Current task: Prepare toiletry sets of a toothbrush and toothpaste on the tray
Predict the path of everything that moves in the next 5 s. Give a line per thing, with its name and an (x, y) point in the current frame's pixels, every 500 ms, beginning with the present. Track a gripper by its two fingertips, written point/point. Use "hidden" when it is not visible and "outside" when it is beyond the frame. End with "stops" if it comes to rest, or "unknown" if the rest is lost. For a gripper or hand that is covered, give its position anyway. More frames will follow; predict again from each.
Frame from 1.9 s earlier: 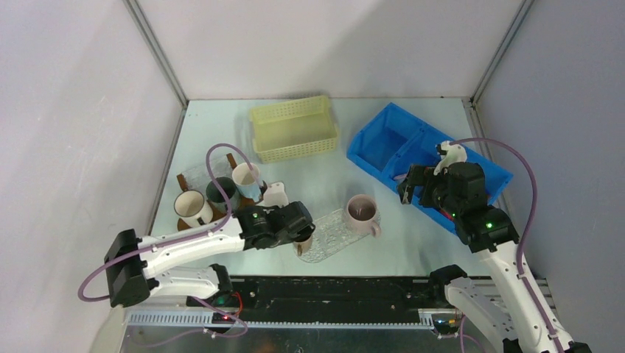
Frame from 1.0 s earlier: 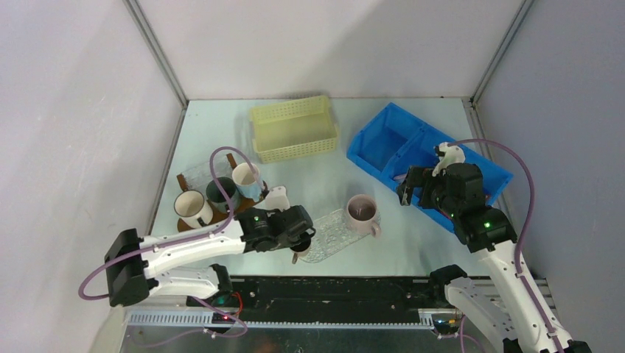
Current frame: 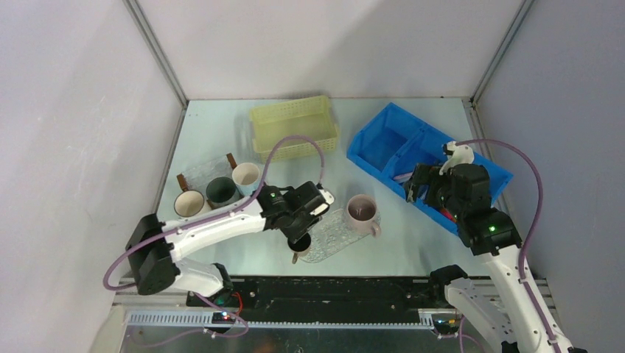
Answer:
robot's left gripper: (289, 224)/(297, 234) (296, 233)/(296, 233) (300, 237)/(300, 237) (296, 237)/(296, 237) (297, 235)/(297, 235) (296, 234)/(296, 234) (296, 233)/(297, 234) (290, 233)/(299, 236) (263, 205)/(290, 206) (228, 185)/(257, 180) (220, 174)/(250, 172)
robot's right gripper: (406, 184)/(436, 184) (407, 180)/(438, 182) (406, 177)/(436, 179) (405, 177)/(435, 179) (405, 176)/(435, 178) (405, 174)/(436, 176) (405, 174)/(435, 176) (405, 174)/(435, 176) (416, 170)/(447, 176) (443, 174)/(468, 193) (442, 195)/(458, 215)

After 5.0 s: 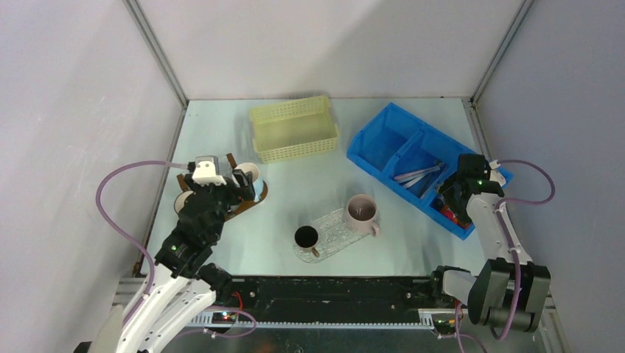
white toothpaste tube with red cap: (462, 203) (461, 201) (460, 193) (441, 168) (375, 149) (331, 152) (316, 155) (300, 152) (271, 148) (219, 144) (214, 146)
robot's left gripper: (220, 174)/(250, 172) (219, 172)/(250, 171) (222, 172)/(252, 171) (225, 156)/(256, 157) (245, 133)/(275, 139) (280, 133)/(303, 137) (297, 139)/(310, 139) (306, 140)/(306, 140) (259, 124)/(259, 124) (210, 125)/(210, 125) (201, 129)/(201, 129)
robot's right gripper: (441, 195)/(458, 215) (444, 206)/(452, 217) (449, 203)/(454, 210) (430, 181)/(437, 185) (368, 173)/(375, 170) (334, 179)/(340, 172) (329, 183)/(334, 175) (329, 184)/(334, 176) (331, 188)/(350, 162) (341, 179)/(365, 156) (347, 168)/(373, 148)

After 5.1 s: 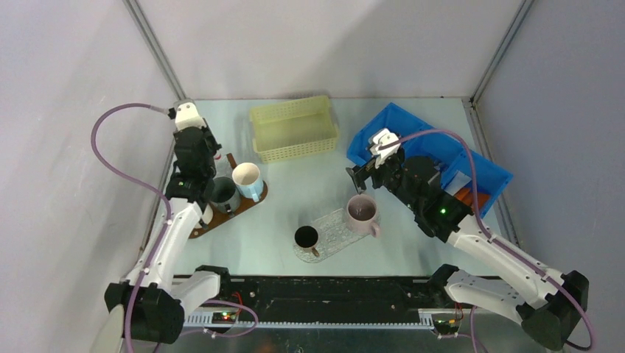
white toothpaste tube with red cap: (213, 146) (218, 153) (221, 159) stops
robot's left gripper: (201, 129)/(201, 129) (207, 136)/(207, 136) (208, 139)/(208, 139) (210, 142)/(210, 142) (213, 142)/(213, 142) (212, 149)/(219, 146) (195, 147)/(218, 136) (185, 150)/(214, 137) (215, 156)/(242, 150) (224, 161)/(251, 157) (225, 162)/(252, 158)
robot's right gripper: (348, 167)/(374, 146) (361, 156)/(389, 139) (366, 154)/(394, 138) (367, 154)/(395, 138) (367, 154)/(395, 138) (368, 153)/(396, 137) (382, 147)/(413, 135) (430, 155)/(461, 161) (455, 181)/(470, 193) (449, 201)/(456, 208) (441, 208)/(448, 216)

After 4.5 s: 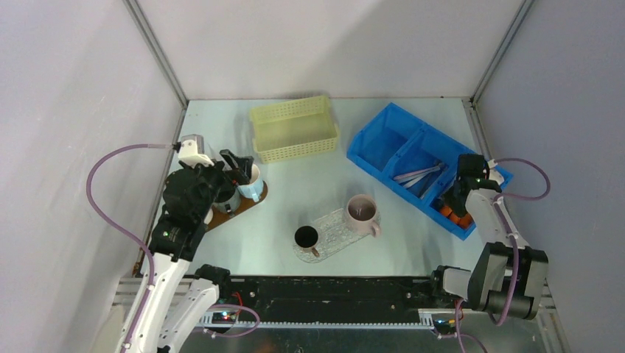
orange toothpaste tube: (456, 199) (456, 199) (456, 199) (456, 198) (450, 165) (388, 141) (342, 159) (331, 179) (331, 182) (325, 180) (285, 163)
robot's left gripper: (224, 161)/(251, 157) (225, 162)/(252, 158) (226, 162)/(253, 158) (226, 163)/(253, 159) (229, 161)/(256, 159) (248, 148)/(272, 154) (285, 140)/(301, 165) (316, 148)/(321, 179) (333, 168)/(333, 175) (330, 169)/(330, 169) (284, 146)/(284, 146)
robot's right gripper: (448, 203)/(455, 210) (441, 209)/(448, 216) (440, 209)/(447, 217) (448, 203)/(452, 208) (440, 185)/(446, 188) (385, 161)/(391, 159) (344, 177)/(346, 171) (336, 194)/(336, 187) (337, 199)/(336, 191) (336, 201)/(337, 187) (338, 193)/(348, 163)

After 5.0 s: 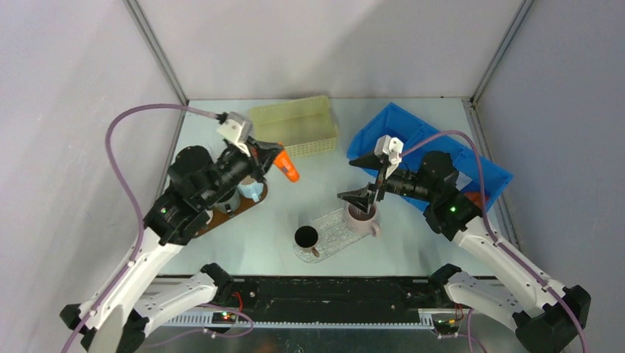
orange toothpaste tube: (284, 163) (225, 162) (193, 167) (195, 159) (201, 162) (205, 166) stops
robot's left gripper: (282, 145)/(282, 145) (200, 136)/(200, 136) (176, 149)/(176, 149) (179, 142)/(179, 142) (185, 145)/(185, 145) (190, 149)/(190, 149) (192, 155)/(197, 152) (178, 157)/(198, 146) (177, 159)/(207, 147) (189, 164)/(221, 159) (199, 169)/(230, 167)
robot's right gripper: (338, 193)/(349, 162) (344, 177)/(361, 151) (351, 169)/(370, 145) (356, 166)/(375, 142) (358, 162)/(377, 140) (357, 160)/(377, 138) (358, 159)/(377, 138) (365, 154)/(388, 135) (407, 150)/(438, 151) (446, 173)/(471, 192) (452, 194)/(466, 211)

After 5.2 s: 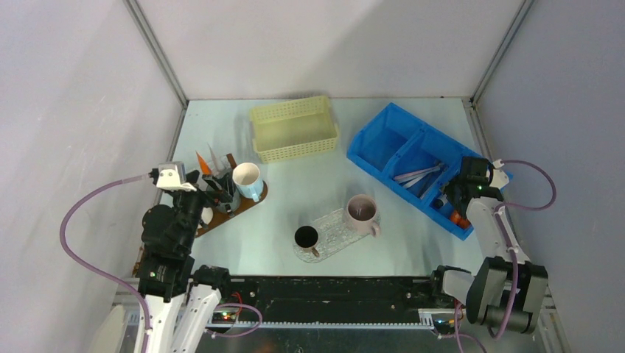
white toothpaste tube with black cap: (451, 189) (453, 187) hidden hidden (465, 185) (443, 170) (406, 153) (375, 142) (368, 139) (371, 140) (373, 137)
robot's left gripper: (200, 169)/(230, 168) (199, 169)/(231, 168) (200, 170)/(231, 169) (199, 166)/(231, 166) (205, 162)/(236, 163) (214, 160)/(244, 164) (235, 156)/(257, 161) (287, 143)/(300, 139) (328, 135)/(332, 128) (345, 139)/(346, 132) (354, 142)/(354, 136)
robot's right gripper: (447, 193)/(460, 209) (438, 197)/(447, 209) (441, 201)/(446, 208) (453, 192)/(458, 199) (461, 183)/(468, 188) (458, 161)/(465, 164) (428, 145)/(434, 145) (404, 129)/(407, 128) (401, 121)/(403, 119) (403, 117)/(405, 116) (404, 109)/(406, 108)

